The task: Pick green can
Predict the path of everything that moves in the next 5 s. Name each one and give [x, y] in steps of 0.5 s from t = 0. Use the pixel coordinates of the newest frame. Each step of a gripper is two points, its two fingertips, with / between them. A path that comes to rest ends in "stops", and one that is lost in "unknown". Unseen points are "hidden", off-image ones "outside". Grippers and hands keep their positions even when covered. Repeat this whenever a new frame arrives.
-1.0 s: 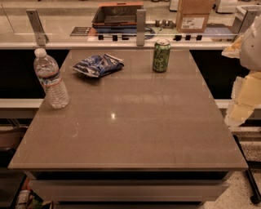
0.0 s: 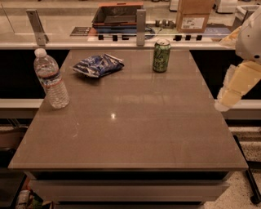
robot gripper with yellow fingers: [220, 107]/[221, 42] [206, 92]/[222, 39] [195, 80]/[223, 37] [182, 67]/[216, 33] [172, 60]/[205, 31] [163, 58]/[193, 32] [156, 58]/[184, 34] [155, 58]/[179, 36] [155, 58]/[176, 38] [153, 57]/[172, 39] [152, 53]/[166, 40]

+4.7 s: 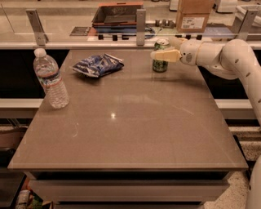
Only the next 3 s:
green soda can: [162, 56] [160, 56] [159, 56] [158, 56] [162, 48] [169, 36] [177, 24]
robot gripper with yellow fingers: [153, 55]/[170, 39] [152, 52]/[164, 41] [152, 50]/[162, 41] [150, 50]/[160, 41] [154, 42]/[165, 32] [161, 30]/[172, 19] [168, 18]/[180, 7]

